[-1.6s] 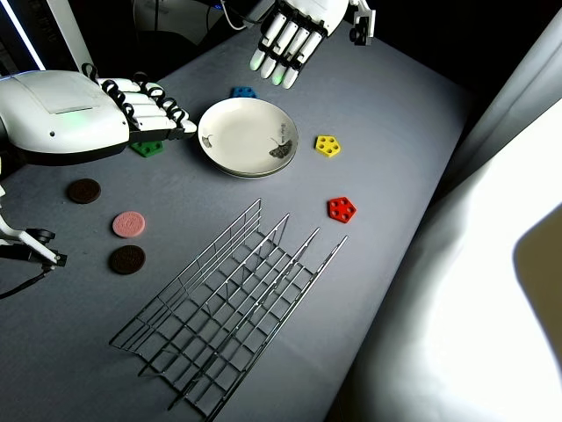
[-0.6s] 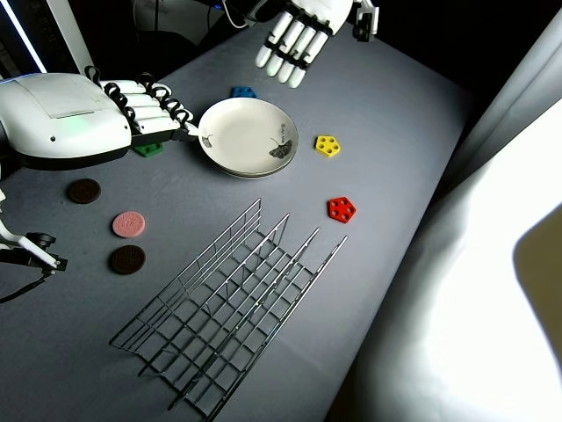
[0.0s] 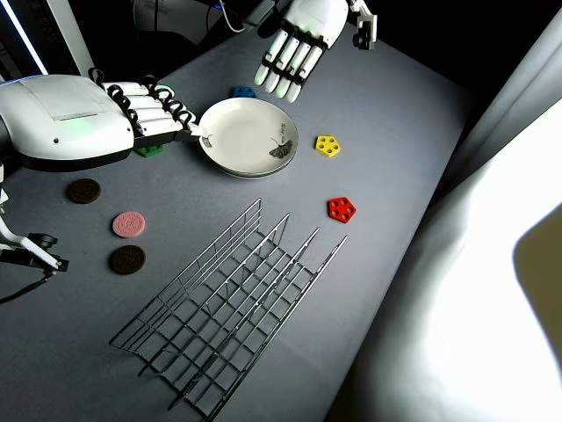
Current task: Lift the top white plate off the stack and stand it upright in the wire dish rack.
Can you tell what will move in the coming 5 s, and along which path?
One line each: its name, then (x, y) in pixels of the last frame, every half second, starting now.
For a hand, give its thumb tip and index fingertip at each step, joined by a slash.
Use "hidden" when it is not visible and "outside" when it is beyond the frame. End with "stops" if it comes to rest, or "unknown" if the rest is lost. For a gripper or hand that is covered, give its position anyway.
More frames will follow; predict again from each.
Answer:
white plate with butterfly print: (249, 135) (249, 135) (249, 135) (249, 135) (248, 135) (247, 136) (241, 140) (232, 145) stops
left robot hand: (128, 117)/(173, 96) (139, 124)/(182, 107) (148, 130)/(191, 116) (151, 132)/(194, 118) (149, 134)/(194, 120) (148, 135)/(193, 120) (149, 134)/(192, 120) (156, 133)/(199, 115) (168, 140)/(212, 117) (182, 153)/(225, 126) (186, 163)/(227, 134)
right robot hand: (263, 33)/(258, 83) (261, 45)/(256, 94) (260, 56)/(254, 105) (262, 64)/(254, 113) (263, 67)/(255, 118) (262, 69)/(254, 119) (250, 73)/(241, 124) (234, 86)/(232, 140) (230, 93)/(230, 146) (231, 93)/(227, 142) (231, 93)/(225, 140)

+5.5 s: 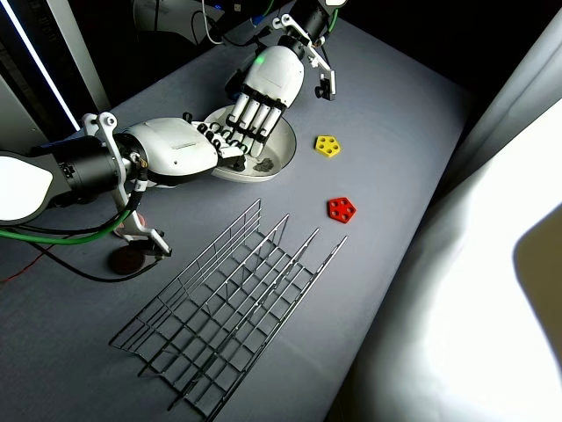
white plate with butterfly print: (229, 147) (227, 146) (225, 144) (224, 142) (224, 138) (230, 127) (235, 115) (241, 111) (245, 120) (249, 128) (265, 125)
left robot hand: (188, 163)/(228, 137) (197, 151)/(220, 128) (198, 147)/(219, 126) (199, 144)/(218, 123) (201, 138)/(218, 118) (206, 125)/(224, 105) (211, 112)/(230, 93) (216, 108)/(235, 88) (220, 115)/(240, 96) (225, 123)/(245, 104) (237, 117)/(260, 98)
right robot hand: (230, 93)/(225, 140) (230, 93)/(226, 140) (246, 88)/(251, 136) (262, 83)/(276, 132) (278, 79)/(298, 128) (291, 82)/(305, 127) (305, 85)/(311, 126) (313, 87)/(316, 125) (314, 85)/(316, 124) stops

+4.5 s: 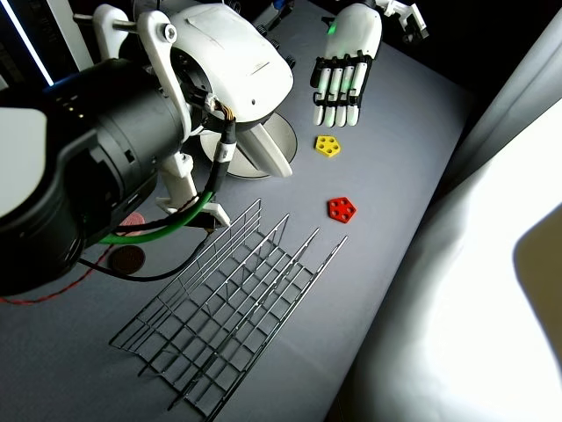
white plate with butterfly print: (249, 128) (265, 125) (280, 122) hidden hidden hidden hidden (334, 121) (327, 146) (310, 164) (291, 165)
left robot hand: (225, 123)/(245, 104) (237, 117)/(260, 98) (250, 111)/(275, 93) (263, 111)/(291, 94) (277, 114)/(308, 101) (291, 117)/(325, 107) (298, 119)/(336, 114) (301, 120)/(343, 120) (293, 143)/(336, 141) (275, 159)/(317, 152) (255, 155)/(296, 150)
right robot hand: (314, 84)/(317, 123) (317, 84)/(319, 122) (319, 83)/(321, 121) (319, 82)/(321, 120) (318, 81)/(320, 118) (317, 80)/(319, 117) (316, 78)/(318, 115) (315, 76)/(316, 113) (313, 75)/(316, 111) stops

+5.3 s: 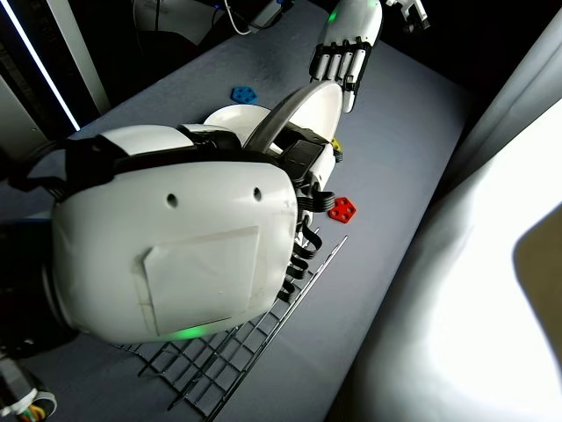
white plate with butterfly print: (283, 164) (266, 168) (250, 169) (246, 186) (242, 199) (236, 213) (239, 223) (248, 220) (256, 222) (259, 229) (261, 239)
left robot hand: (244, 151)/(285, 146) (228, 156)/(269, 150) (211, 154)/(251, 147) (201, 164)/(244, 157) (195, 179)/(240, 172) (193, 198)/(238, 193) (200, 212)/(247, 208) (207, 207)/(253, 201) (212, 207)/(260, 201) (215, 213)/(264, 208) (222, 224)/(270, 220)
right robot hand: (313, 74)/(316, 108) (311, 71)/(315, 107) (311, 70)/(313, 105) (311, 70)/(314, 103) (312, 70)/(314, 102) (312, 70)/(314, 102) (311, 69)/(314, 101) (309, 68)/(312, 99) stops

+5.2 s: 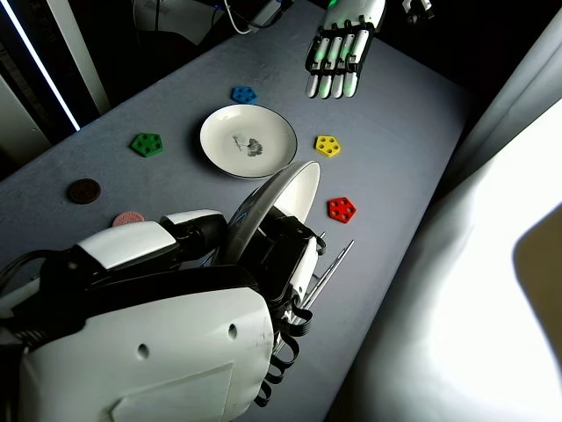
white plate with butterfly print: (262, 244) (267, 256) (272, 269) (274, 273) (271, 280) (269, 283) (269, 282) (271, 283) (274, 283) stops
left robot hand: (226, 229)/(273, 225) (234, 242)/(280, 241) (242, 256)/(288, 257) (247, 259)/(293, 259) (245, 266)/(289, 265) (242, 271)/(285, 270) (242, 269)/(284, 269) (249, 255)/(304, 271) (259, 233)/(337, 275) (266, 213)/(366, 276) (283, 197)/(394, 283)

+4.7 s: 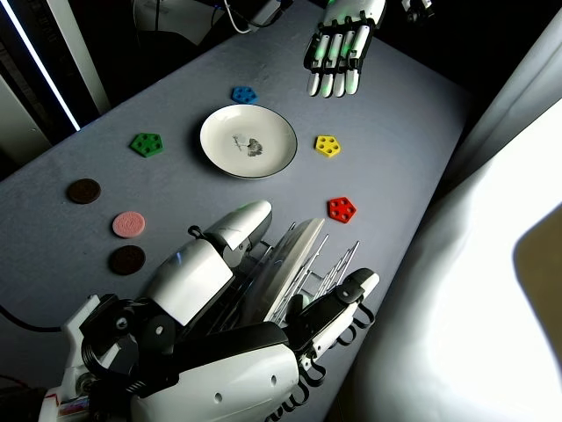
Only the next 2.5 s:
left robot hand: (269, 206)/(377, 276) (293, 192)/(406, 288) (315, 175)/(434, 293) (329, 144)/(455, 265) (300, 123)/(436, 221) (252, 104)/(397, 167)

